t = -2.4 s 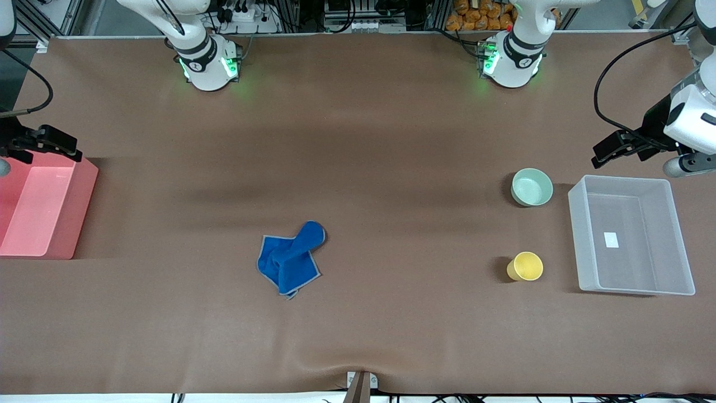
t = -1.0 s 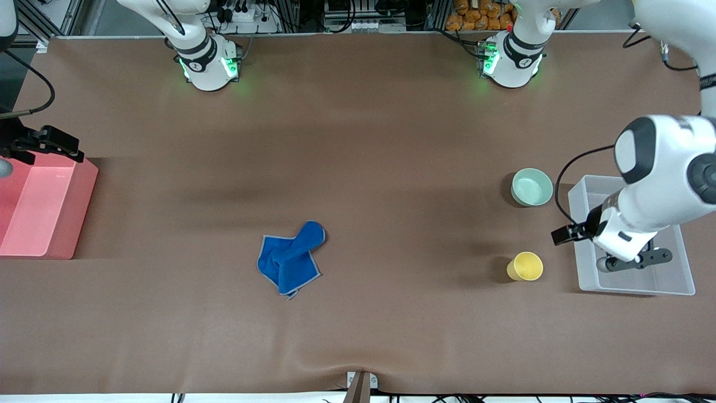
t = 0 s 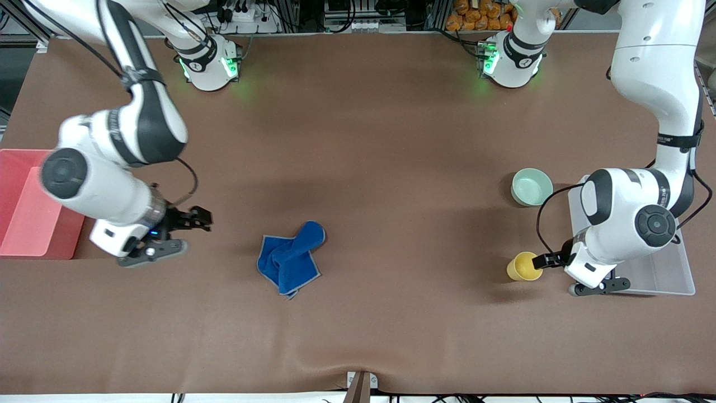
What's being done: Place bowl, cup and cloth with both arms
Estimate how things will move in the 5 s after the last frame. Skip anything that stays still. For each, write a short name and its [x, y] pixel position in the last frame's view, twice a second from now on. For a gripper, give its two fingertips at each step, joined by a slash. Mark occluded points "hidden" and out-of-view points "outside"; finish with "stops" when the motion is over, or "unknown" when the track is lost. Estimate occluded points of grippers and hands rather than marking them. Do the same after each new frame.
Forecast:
blue cloth: [292, 259] [292, 259] [292, 259] [292, 259] [292, 259] [294, 261] [284, 269] [273, 278] [262, 279] [207, 258] [135, 218]
yellow cup: [525, 266] [526, 269] [528, 271] [549, 269] [616, 246] [619, 249] [617, 254] [614, 259] stops
robot's left gripper: [537, 266]/[567, 262] [538, 269]/[552, 266] [541, 269]/[542, 269] [564, 266]/[565, 266] [634, 245]/[636, 245] [638, 248]/[639, 248] [636, 255]/[637, 255] [628, 261]/[629, 261] [622, 262]/[631, 262] [624, 257]/[644, 258] [614, 234]/[633, 233]
robot's right gripper: [172, 238]/[208, 228] [221, 253]/[253, 244] [258, 261]/[288, 252] [266, 262]/[296, 253] [271, 258]/[299, 251] [283, 256]/[289, 255] [279, 262]/[280, 261] [260, 272]/[261, 272] [251, 272]/[251, 272] [194, 255]/[195, 255] [120, 212]/[121, 212]

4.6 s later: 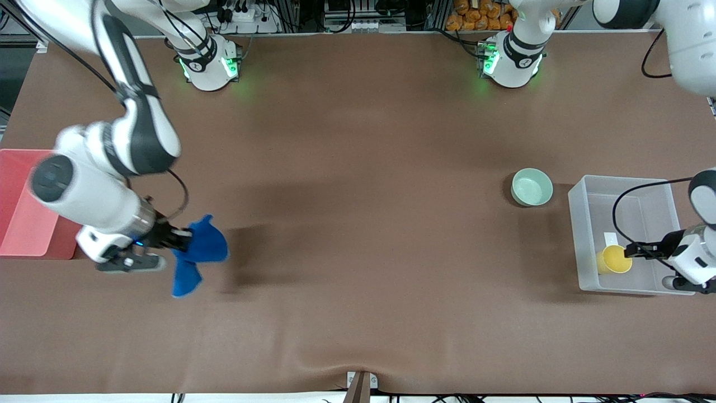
blue cloth: [198, 254] [124, 213] [66, 187] [43, 188] [37, 201] [25, 203] hidden [7, 200] [17, 190] [30, 177] [38, 178]
pale green bowl: [531, 187] [531, 187] [531, 187] [531, 187] [531, 187] [531, 190] [553, 199] [588, 204] [612, 205] [623, 209] [613, 214]
robot's left gripper: [627, 253]/[646, 255] [607, 229]/[626, 228] [550, 203]/[568, 200] [536, 191]/[552, 189] [545, 189]/[560, 186] [540, 191]/[547, 190] [560, 197]/[561, 197] [634, 200]/[635, 200] [647, 201]/[648, 201] [641, 210]/[642, 210] [628, 216]/[629, 216]
robot's right gripper: [183, 247]/[183, 247] [107, 205]/[108, 205] [32, 174]/[33, 174] [18, 180]/[19, 180] [20, 202]/[21, 202] outside outside outside outside [13, 173]/[14, 173] [18, 170]/[21, 168]

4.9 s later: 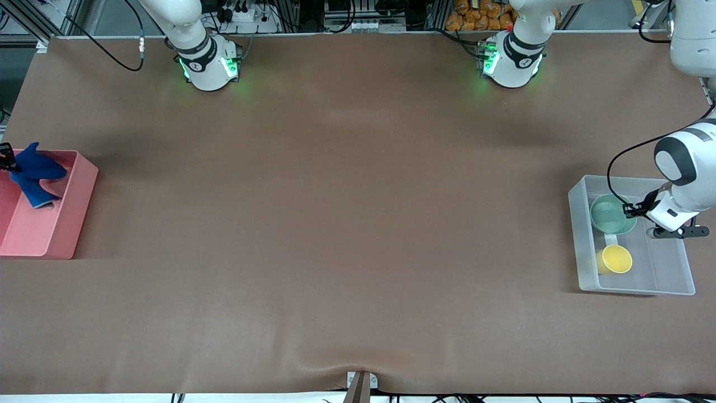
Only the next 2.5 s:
blue cloth: [36, 175] [44, 191] stops
robot's left gripper: [629, 215]/[630, 215] [620, 217]/[639, 217] [631, 224]/[666, 225] [625, 220]/[663, 223] [621, 208]/[662, 208] [620, 153]/[664, 154]
robot's right gripper: [19, 170]/[19, 169] [6, 178]/[28, 168] [1, 178]/[38, 167] [25, 168]/[63, 162] [31, 143]/[71, 141] [30, 134]/[72, 133]

